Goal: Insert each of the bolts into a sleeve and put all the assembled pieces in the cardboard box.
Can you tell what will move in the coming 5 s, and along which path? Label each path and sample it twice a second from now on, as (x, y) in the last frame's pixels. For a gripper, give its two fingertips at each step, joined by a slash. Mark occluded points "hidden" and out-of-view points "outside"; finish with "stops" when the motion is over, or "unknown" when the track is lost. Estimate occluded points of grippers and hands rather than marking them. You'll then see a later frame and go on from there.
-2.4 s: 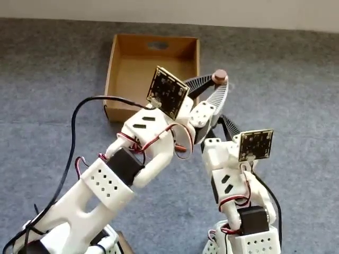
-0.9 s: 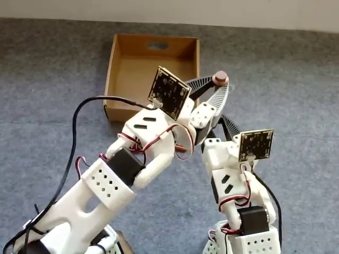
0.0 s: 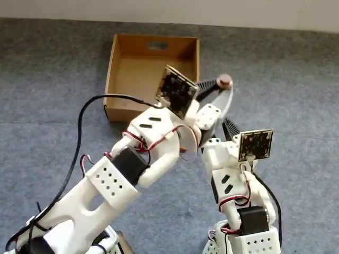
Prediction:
copper bolt: (221, 96) (221, 94) (222, 92) (221, 93) (220, 100) (219, 107) (219, 108) (221, 105) (222, 103) (205, 66) (177, 72)
black sleeve: hidden hidden hidden (218, 121) (218, 121) (218, 121) (218, 117) (220, 110) (221, 104) (204, 67) (177, 73)
left gripper: (219, 83)/(231, 87) (219, 81)/(232, 84) (220, 79)/(232, 82) (219, 81)/(232, 84) (218, 89)/(230, 93) (216, 97)/(228, 102) (186, 109)/(199, 113) (137, 124)/(151, 126) (88, 139)/(102, 139) (92, 152)/(105, 153) (94, 154)/(107, 155)
right gripper: (211, 120)/(224, 119) (211, 119)/(224, 118) (210, 119)/(224, 118) (210, 119)/(224, 118) (211, 120)/(224, 118) (211, 120)/(225, 118) (211, 115)/(226, 114) (211, 107)/(229, 107) (211, 98)/(231, 100) (196, 67)/(213, 69) (171, 76)/(184, 74)

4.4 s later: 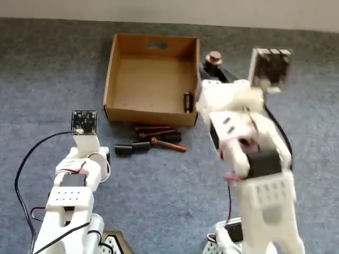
copper bolt: (211, 66) (179, 70) (173, 81) hidden hidden hidden hidden (178, 103) stops
black sleeve: (211, 67) (179, 70) (173, 81) hidden hidden hidden hidden (178, 103) stops
left gripper: (91, 152)/(105, 152) (94, 154)/(107, 155) (94, 154)/(107, 155) (94, 154)/(107, 155) (94, 154)/(107, 155) (92, 154)/(106, 154) (90, 154)/(103, 154) (87, 154)/(101, 154) (73, 152)/(87, 151) stops
right gripper: (202, 66)/(220, 68) (172, 74)/(185, 72) (167, 85)/(179, 83) (169, 98)/(181, 97) (170, 103)/(184, 102) (165, 110)/(179, 107) (158, 121)/(171, 116) (150, 133)/(162, 125) (140, 148)/(151, 139) (135, 151)/(144, 141) (135, 150)/(143, 141)

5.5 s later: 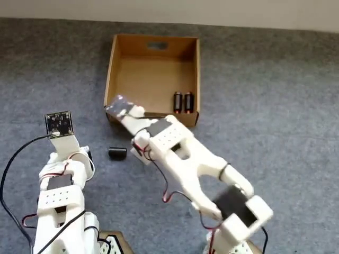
black sleeve: hidden hidden hidden hidden (194, 143) (202, 145) (212, 147) stops
copper bolt: hidden hidden (168, 145) (168, 145) (168, 145) (169, 146) (169, 146) (169, 146) (180, 148) (189, 149) (188, 149)
left gripper: (71, 152)/(85, 151) (73, 152)/(87, 150) (74, 150)/(88, 149) (73, 146)/(87, 145) (72, 143)/(87, 142) (102, 139)/(115, 140) (139, 134)/(151, 138) (144, 141)/(155, 144) (151, 142)/(163, 144) (163, 142)/(174, 146) (158, 141)/(172, 145)
right gripper: (137, 149)/(146, 140) (157, 165)/(167, 157) (172, 171)/(183, 164) (179, 161)/(191, 155) (187, 152)/(200, 147) (195, 150)/(210, 147) (204, 150)/(220, 149) stops

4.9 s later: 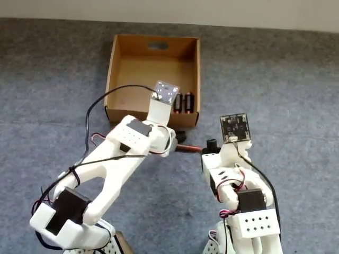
copper bolt: (188, 149) (188, 148) (188, 147) (177, 148) (163, 156) (159, 158) (158, 159) (151, 162) (140, 165) (138, 161) (139, 158)
left gripper: (158, 141)/(172, 145) (158, 140)/(174, 144) (156, 139)/(175, 143) (157, 143)/(172, 147) (138, 132)/(153, 136) (138, 143)/(154, 144) (143, 149)/(159, 149) (144, 151)/(157, 152) (139, 151)/(150, 153) (136, 148)/(146, 148) (136, 144)/(143, 145)

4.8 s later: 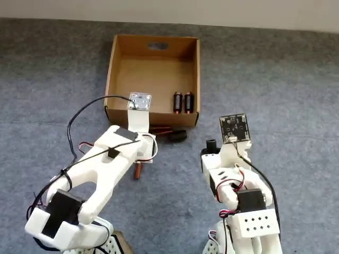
black sleeve: (212, 147) (212, 147) (212, 142) (213, 138) (213, 138) (213, 138) (213, 139) hidden hidden hidden hidden
copper bolt: (139, 161) (139, 152) (169, 131) (199, 115) (212, 116) (217, 112) (216, 116) (215, 120) (215, 124) (216, 125) (220, 123)
left gripper: (137, 148)/(144, 149) (135, 138)/(142, 139) (164, 117)/(175, 120) (195, 103)/(208, 107) (209, 104)/(220, 108) (215, 100)/(226, 104) (214, 105)/(225, 109) (213, 108)/(224, 112) (212, 112)/(224, 115) (213, 113)/(226, 117) (217, 112)/(229, 117)
right gripper: (204, 151)/(220, 150) (204, 151)/(220, 150) (205, 144)/(220, 143) (206, 139)/(220, 138) (206, 139)/(220, 138) (206, 139)/(220, 138) (206, 140)/(220, 139) (207, 138)/(222, 137) (210, 137)/(224, 135) (213, 134)/(227, 133) (215, 131)/(231, 131)

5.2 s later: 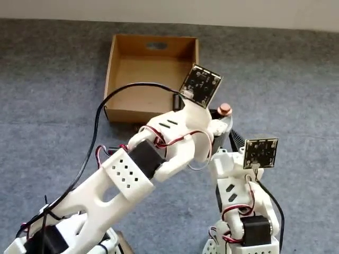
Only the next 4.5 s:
black sleeve: hidden hidden hidden (216, 122) (197, 97) (178, 72) hidden hidden hidden hidden
copper bolt: (221, 122) (223, 126) (224, 129) (217, 121) (197, 96) (178, 71) (169, 78) (163, 94) (162, 102) (163, 103)
left gripper: (219, 111)/(231, 116) (170, 117)/(181, 120) (121, 124)/(131, 124) (93, 131)/(102, 130) (96, 139)/(105, 139) (98, 148)/(108, 148) stops
right gripper: (217, 130)/(232, 130) (216, 130)/(232, 130) (216, 129)/(232, 130) (209, 119)/(224, 120) (190, 97)/(204, 96) (171, 74)/(185, 73) (162, 80)/(176, 79) (157, 94)/(169, 92) (156, 102)/(168, 100) (157, 104)/(170, 101)

